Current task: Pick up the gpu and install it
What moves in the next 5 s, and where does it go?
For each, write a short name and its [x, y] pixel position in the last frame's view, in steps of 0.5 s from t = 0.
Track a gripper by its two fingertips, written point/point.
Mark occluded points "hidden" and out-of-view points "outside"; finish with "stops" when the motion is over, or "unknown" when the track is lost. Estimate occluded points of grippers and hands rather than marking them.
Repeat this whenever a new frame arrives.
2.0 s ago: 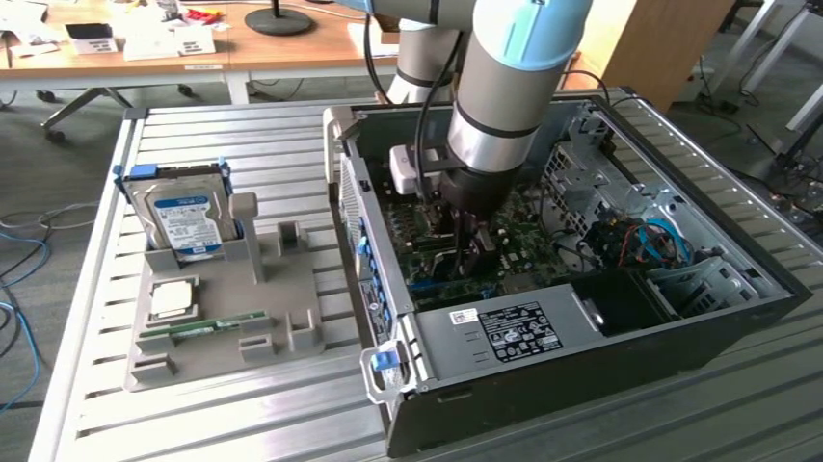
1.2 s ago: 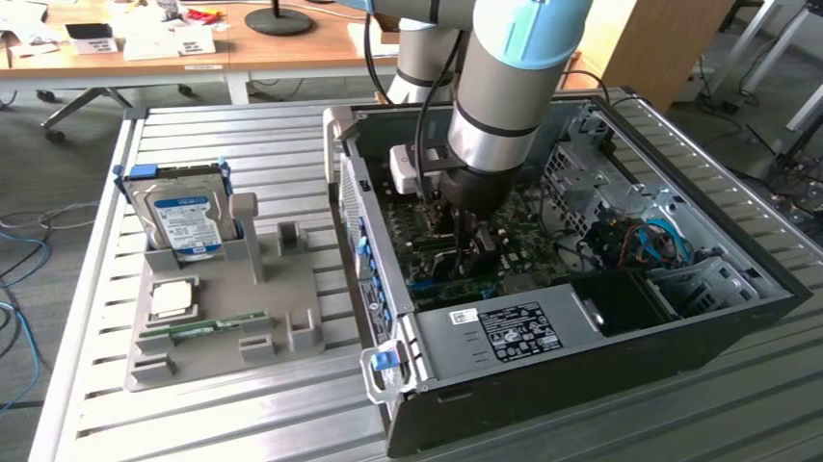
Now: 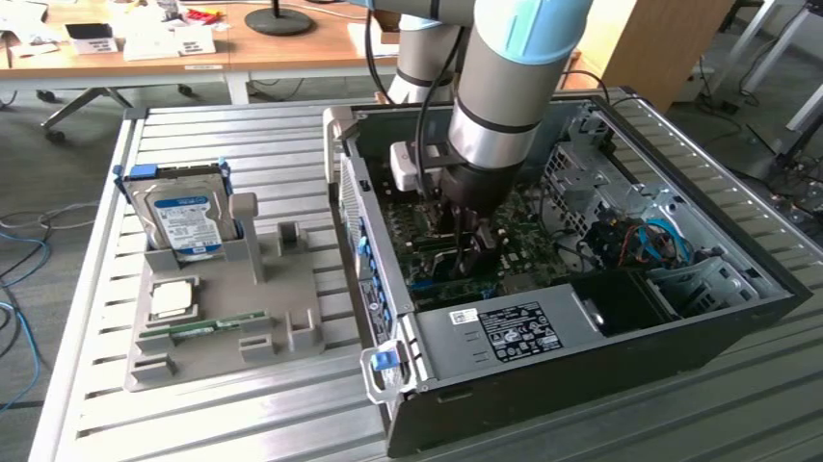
gripper: [446, 232]/[460, 275] [446, 229]/[461, 272] [447, 224]/[462, 267] [449, 218]/[464, 261] [451, 211]/[466, 254] [452, 202]/[468, 246] [454, 195]/[471, 239] stops

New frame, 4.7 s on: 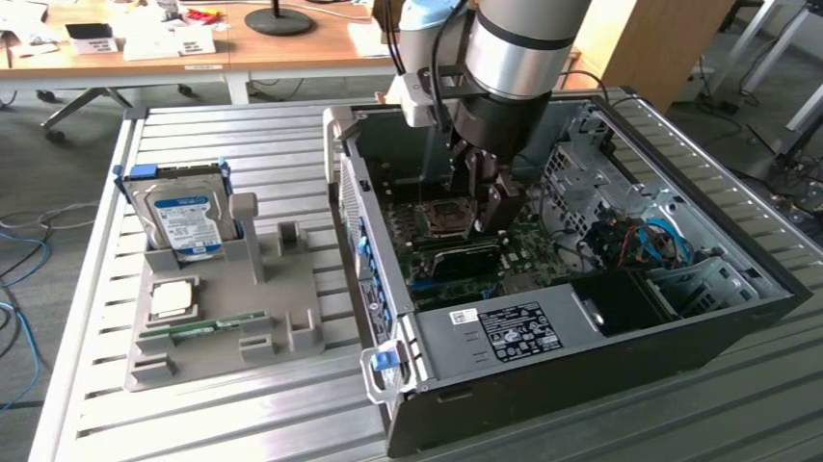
gripper: [457, 192]/[473, 236] [457, 192]/[473, 236] [457, 193]/[473, 236] [458, 200]/[470, 231] [461, 209]/[466, 225] [463, 215]/[464, 219] [463, 217]/[464, 217] stops

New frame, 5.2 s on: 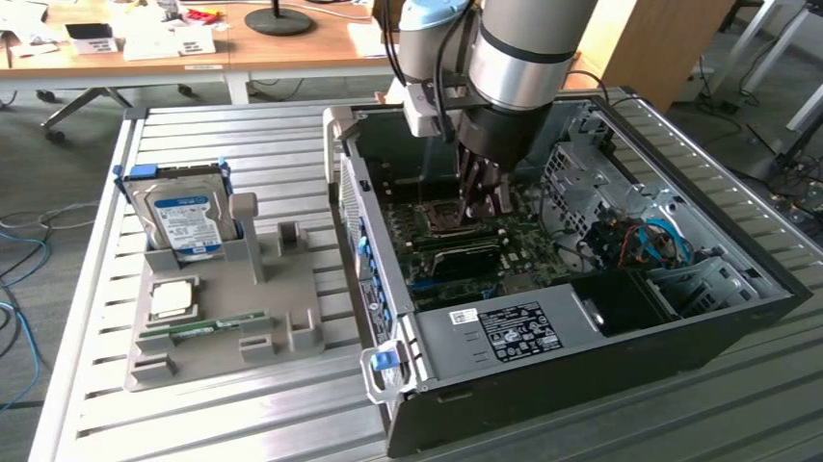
gripper: [466, 222]/[466, 223] [466, 223]/[466, 223] [465, 224]/[465, 224] [465, 225]/[465, 225] [465, 225]/[465, 225] [464, 224]/[464, 225] [463, 227]/[463, 228] [462, 232]/[462, 233] [460, 238]/[460, 238] stops

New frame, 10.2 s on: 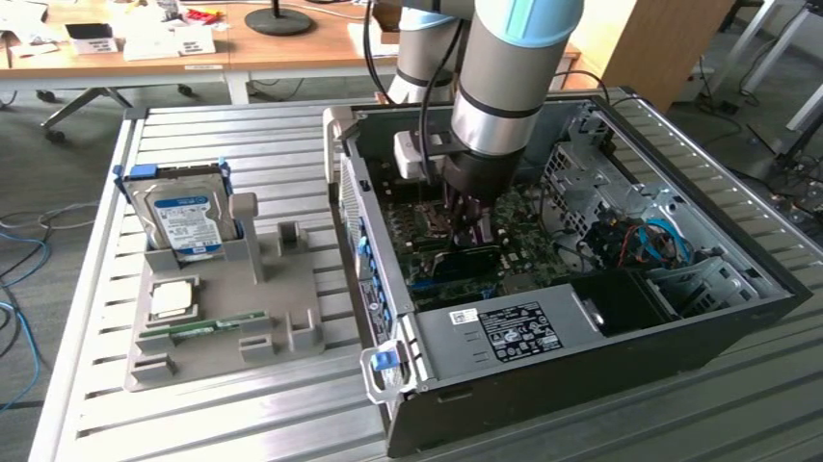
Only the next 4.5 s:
gripper: [455, 249]/[455, 249] [454, 249]/[454, 250] [454, 249]/[454, 250] [454, 250]/[454, 250] [454, 249]/[454, 250] [455, 244]/[455, 245] [457, 238]/[457, 238] [459, 229]/[459, 230] [462, 220]/[462, 221] [464, 212]/[464, 213]

